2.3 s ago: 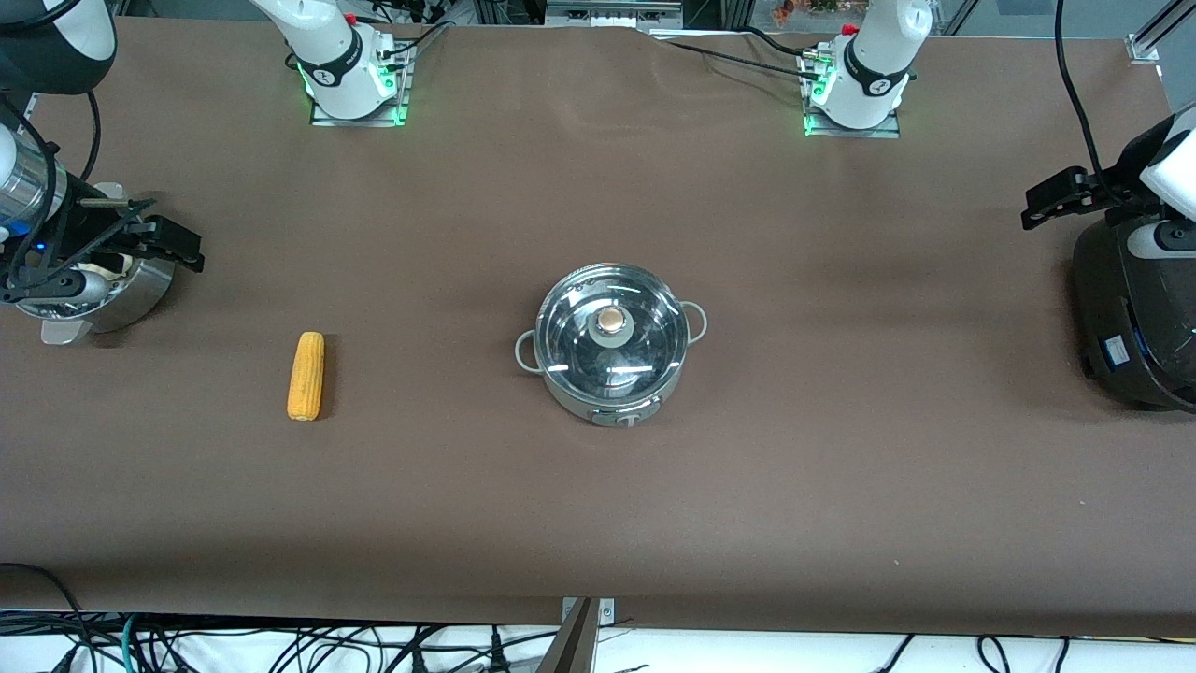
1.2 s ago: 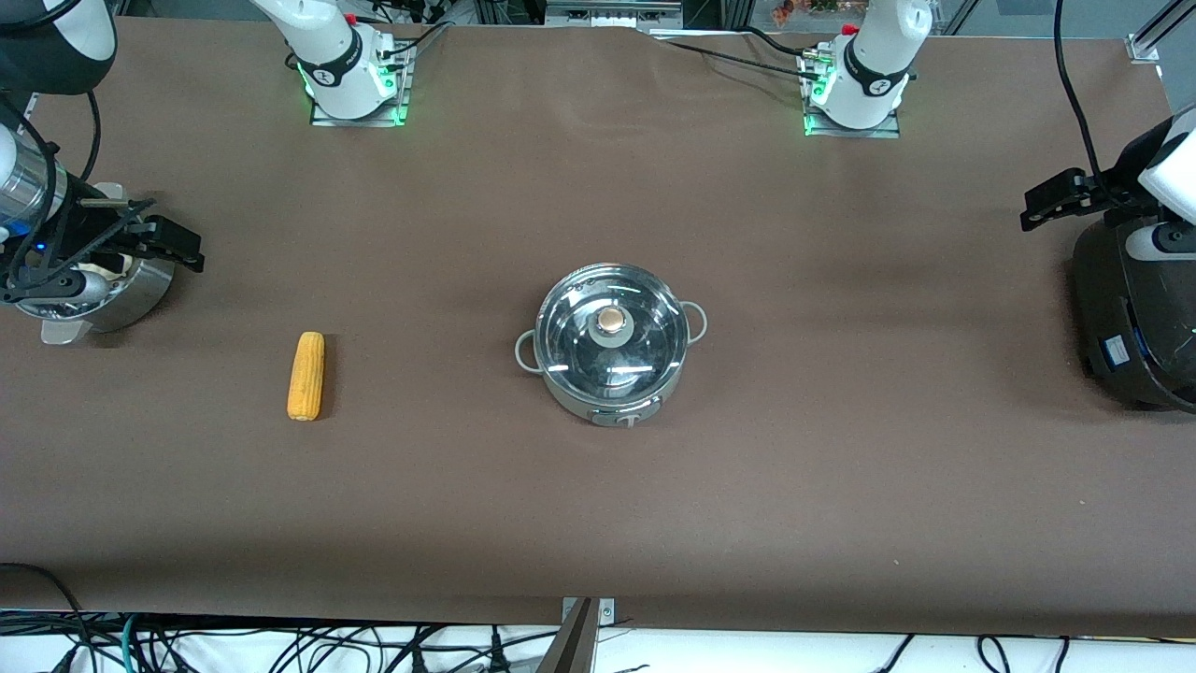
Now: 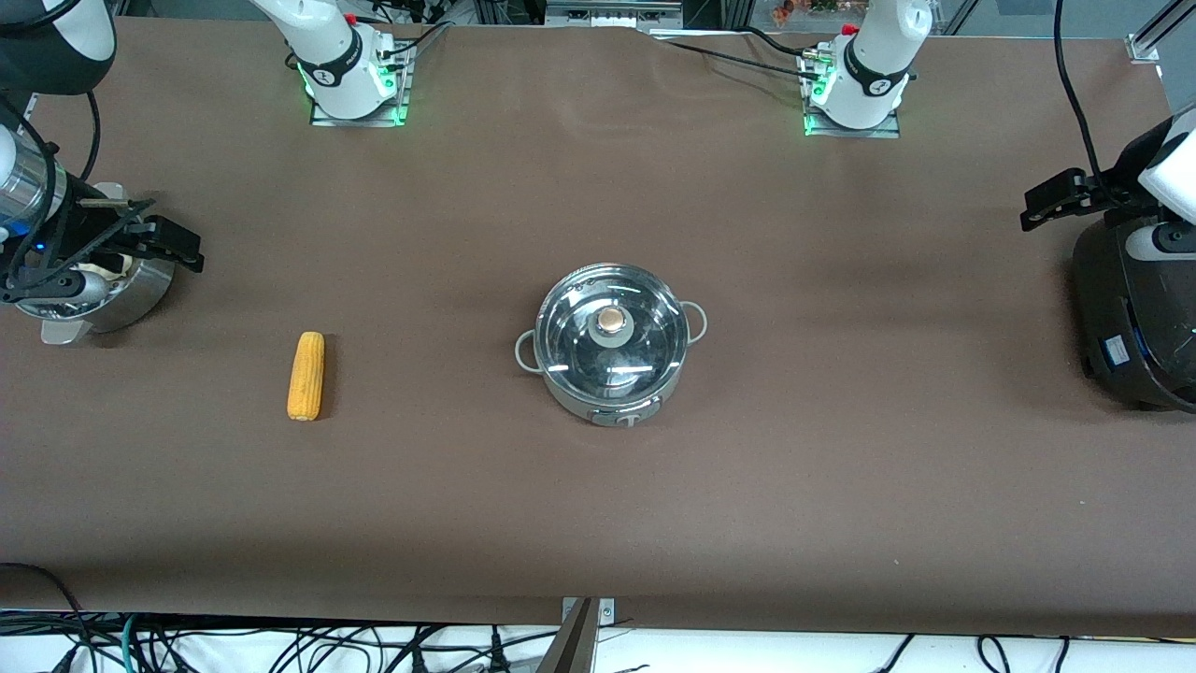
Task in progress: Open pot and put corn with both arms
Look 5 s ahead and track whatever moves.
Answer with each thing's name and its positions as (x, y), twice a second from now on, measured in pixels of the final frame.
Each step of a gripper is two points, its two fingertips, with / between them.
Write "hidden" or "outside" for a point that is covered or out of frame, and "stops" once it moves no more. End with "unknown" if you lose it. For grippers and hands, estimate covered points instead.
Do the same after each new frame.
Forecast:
yellow corn cob: (306, 376) (306, 376) (306, 376) (306, 376) (306, 376) (306, 376) (306, 376) (306, 376) (300, 375) (266, 353) (235, 322)
robot's left gripper: (1026, 222)/(1103, 221) (1026, 222)/(1104, 221) (1026, 222)/(1104, 221) (1025, 222)/(1102, 221) (998, 222)/(1070, 221) (888, 222)/(955, 216) (741, 259)/(803, 249) (632, 276)/(691, 267) (585, 301)/(641, 293) (584, 314)/(638, 306) (592, 325)/(635, 320)
robot's right gripper: (123, 266)/(196, 265) (114, 268)/(187, 268) (140, 311)/(208, 312) (214, 365)/(271, 367) (259, 381)/(309, 381) (272, 386)/(321, 386) (279, 387)/(323, 387) (292, 388)/(315, 388) (294, 388)/(310, 388) (253, 369)/(271, 368) (219, 337)/(239, 335)

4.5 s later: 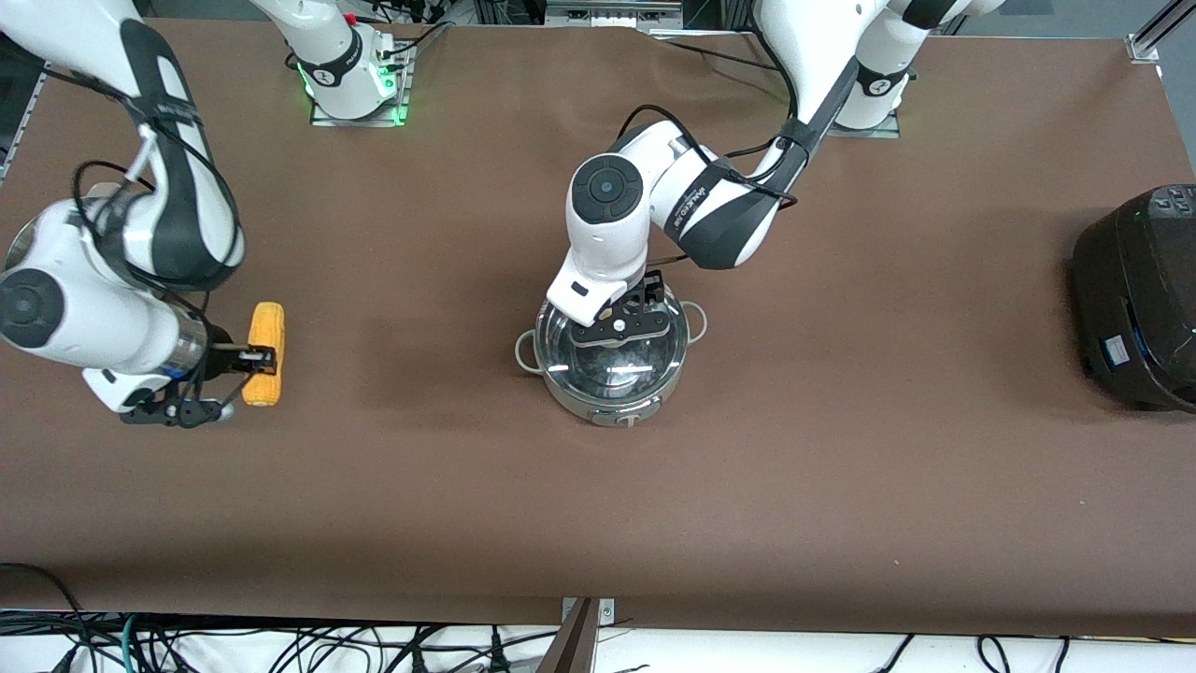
yellow corn cob: (265, 353) (235, 322) (257, 314) (281, 307) (322, 299) (439, 293) (543, 312) (589, 334) (601, 342) (608, 350) (620, 350)
glass pot lid with knob: (609, 333) (609, 333) (609, 333) (611, 333) (638, 334) (751, 333) (865, 324) (900, 326) (878, 330) stops
robot's left gripper: (584, 314)/(638, 307) (592, 325)/(635, 320) (595, 326)/(629, 322) (597, 325)/(626, 322) (614, 318)/(646, 314) (746, 332)/(780, 330) (869, 310)/(902, 314) (901, 319)/(930, 325) (871, 321)/(897, 326) (868, 322)/(895, 327) (868, 302)/(918, 311)
robot's right gripper: (253, 368)/(271, 368) (219, 336)/(239, 335) (256, 327)/(276, 325) (260, 327)/(280, 325) (307, 318)/(327, 317) (417, 308)/(438, 307) (536, 317)/(555, 316) (576, 351)/(593, 350) (591, 347)/(608, 346) (583, 358)/(620, 355) (555, 351)/(611, 345)

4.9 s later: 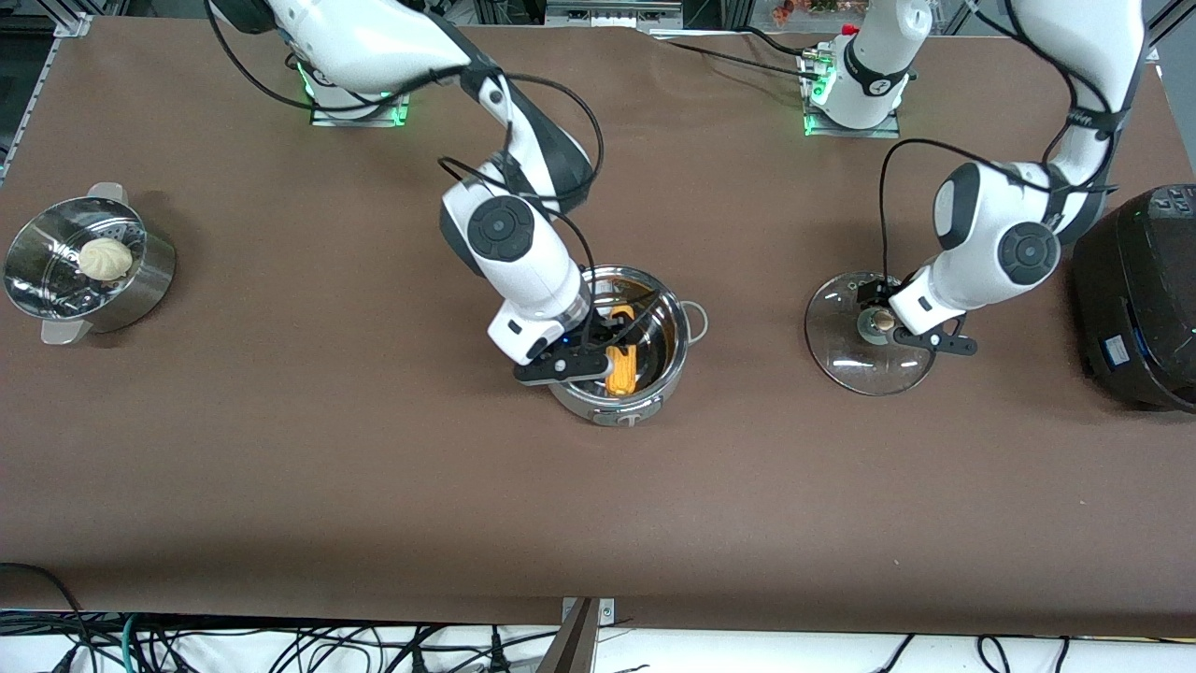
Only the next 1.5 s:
robot's left gripper: (865, 305)/(914, 314) (926, 288)/(984, 295) (1043, 192)/(1123, 200) (1068, 196)/(1148, 190)
robot's right gripper: (566, 355)/(621, 350) (339, 323)/(407, 312) (156, 277)/(229, 284) (99, 263)/(164, 279)

